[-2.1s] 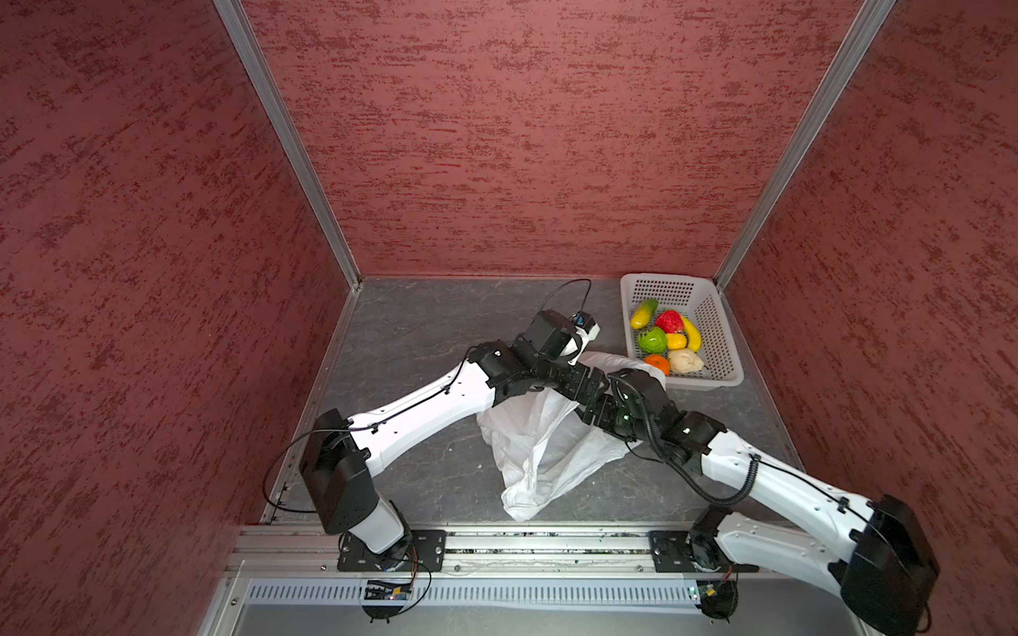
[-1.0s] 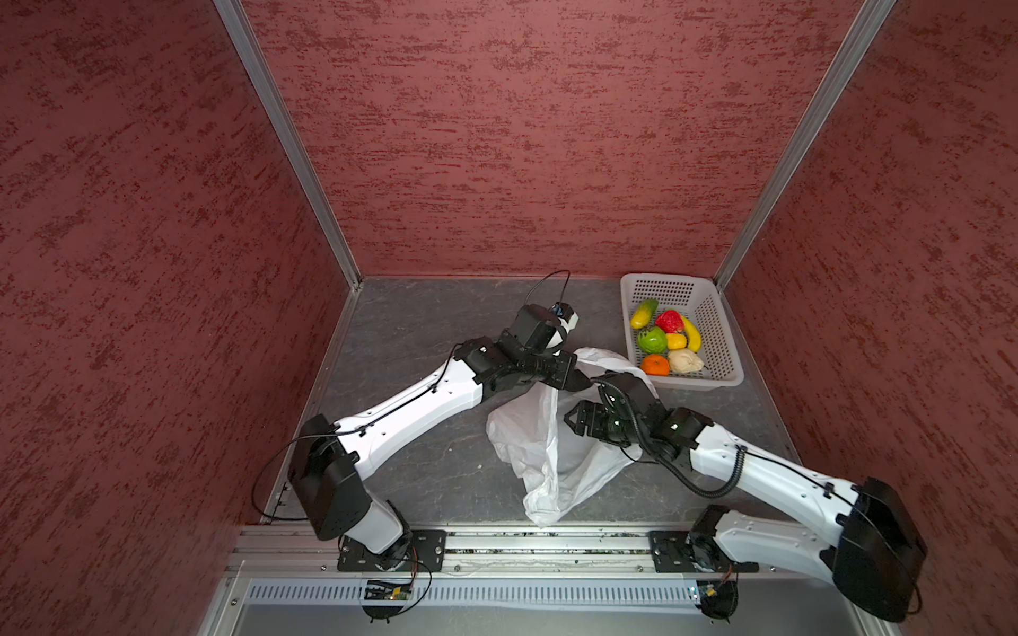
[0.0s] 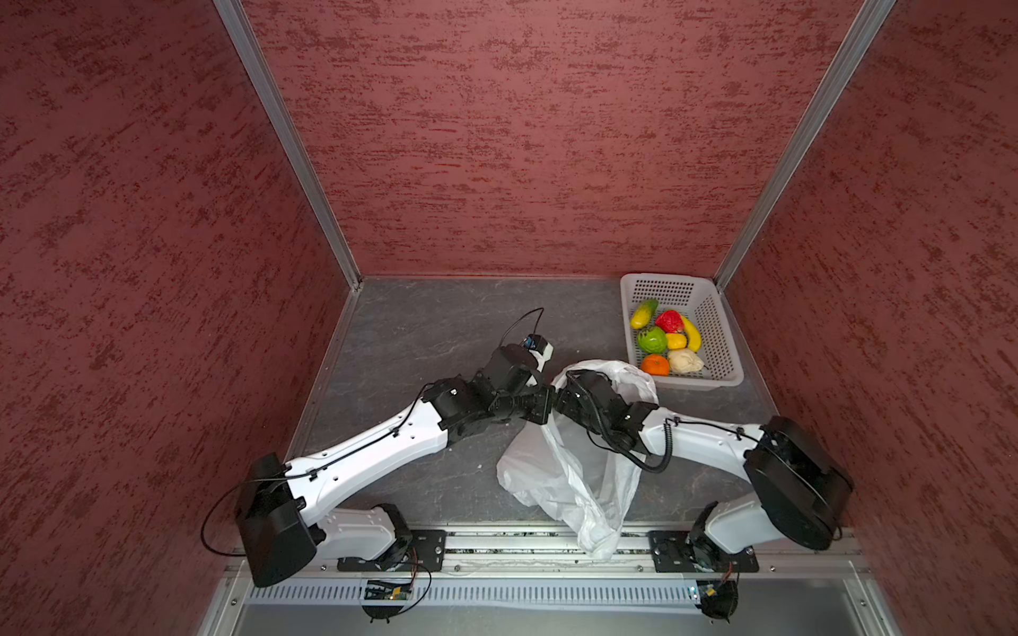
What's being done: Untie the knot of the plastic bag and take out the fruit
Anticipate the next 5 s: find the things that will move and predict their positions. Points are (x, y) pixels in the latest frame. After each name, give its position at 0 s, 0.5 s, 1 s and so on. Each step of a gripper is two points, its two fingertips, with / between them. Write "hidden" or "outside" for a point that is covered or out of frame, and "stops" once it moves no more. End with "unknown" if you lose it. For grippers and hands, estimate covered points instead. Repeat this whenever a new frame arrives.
white plastic bag: (576, 453) (576, 440) (582, 431) (581, 432) (584, 430) (584, 426) (584, 419) (578, 414) (581, 410) (583, 427) (579, 427)
dark avocado: hidden hidden hidden hidden hidden hidden hidden hidden hidden (542, 399) (559, 382)
robot's left gripper: (555, 396)/(555, 396) (560, 381)/(560, 381) (551, 398)/(551, 399) (536, 407)/(537, 407) (532, 404)/(533, 405) (533, 383)/(533, 383) (537, 366)/(538, 366) (530, 356)/(531, 357) (531, 352)/(531, 353) (527, 361)/(527, 361) (540, 374)/(541, 374)
robot's right gripper: (558, 395)/(580, 409) (556, 384)/(578, 400) (548, 381)/(564, 393) (556, 378)/(573, 388) (559, 379)/(574, 387) (544, 398)/(560, 401) (538, 418)/(556, 417) (526, 419)/(545, 415) (524, 424)/(543, 419) (524, 422)/(543, 415) (547, 390)/(568, 387)

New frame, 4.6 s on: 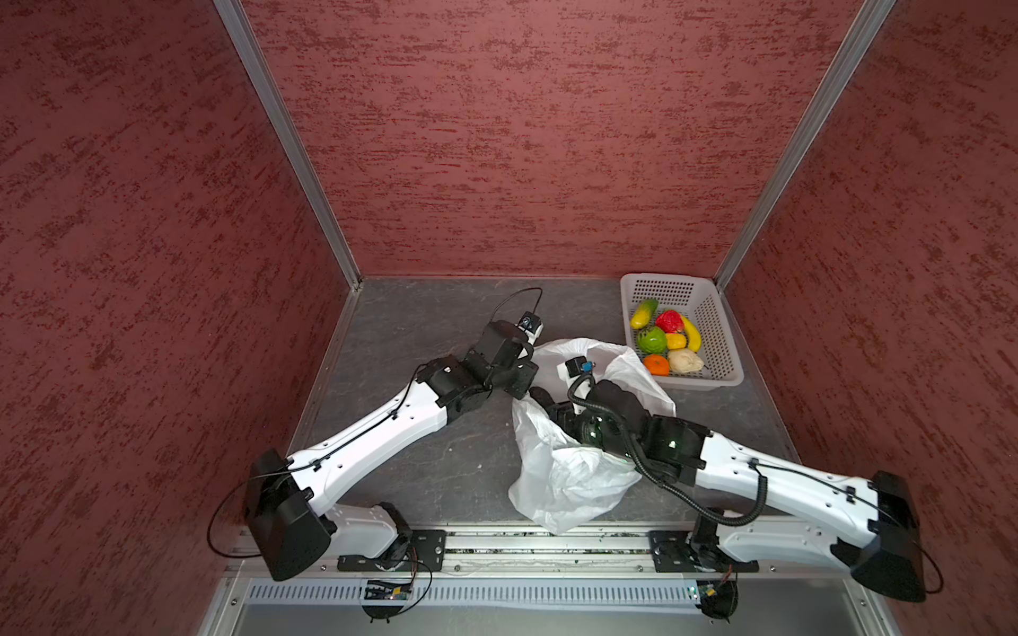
white plastic bag: (584, 431) (578, 427) (572, 422) (574, 418) (568, 415) (561, 414) (556, 413) (551, 409) (542, 396) (530, 374) (531, 378)
dark avocado: (542, 399) (563, 377) (583, 356) (641, 328) (678, 321) (686, 308) (685, 299) (686, 305) stops
robot's left gripper: (525, 362)/(526, 362) (539, 375)/(540, 375) (528, 359)/(528, 360) (515, 358)/(516, 359) (508, 355)/(509, 356) (510, 353)/(510, 353) (510, 350)/(511, 351) (508, 344)/(509, 344) (495, 325)/(496, 325) (511, 306)/(511, 306) (501, 302)/(533, 325)
robot's right gripper: (531, 416)/(550, 410) (550, 385)/(571, 383) (567, 368)/(586, 368) (638, 325)/(659, 332) (671, 313)/(690, 325) (684, 302)/(700, 315) (679, 296)/(697, 309) (682, 296)/(706, 313) (656, 337)/(682, 354) (655, 360)/(681, 378) (654, 362)/(681, 380)

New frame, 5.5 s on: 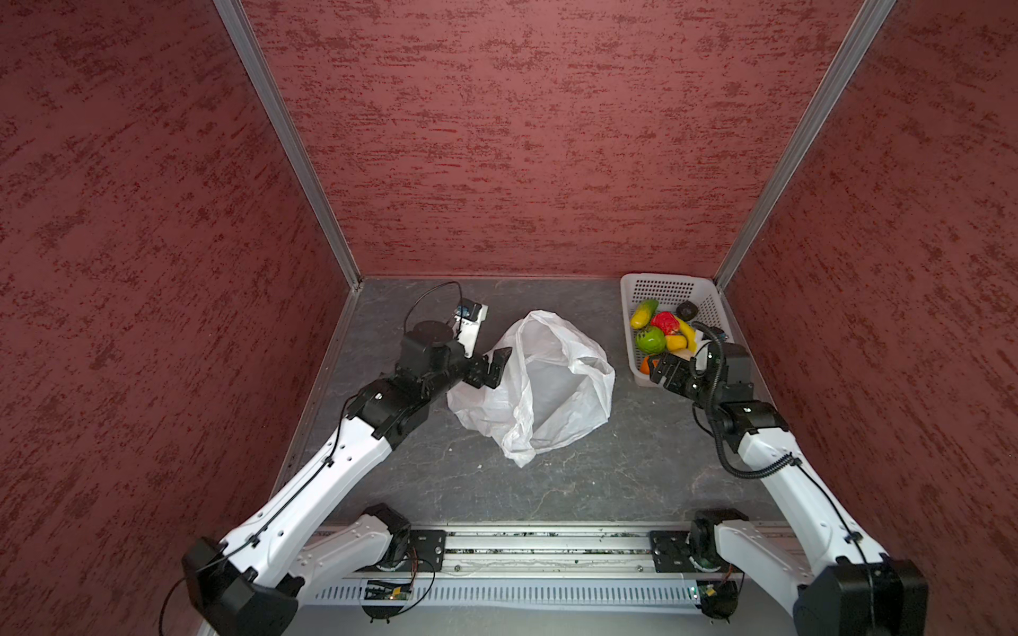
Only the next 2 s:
robot's left gripper: (468, 333)/(508, 350) (405, 357)/(447, 359) (385, 360)/(425, 358) (393, 358)/(430, 355) (401, 355)/(438, 354)
robot's right gripper: (648, 359)/(682, 372) (647, 350)/(684, 355) (659, 345)/(696, 350) stops

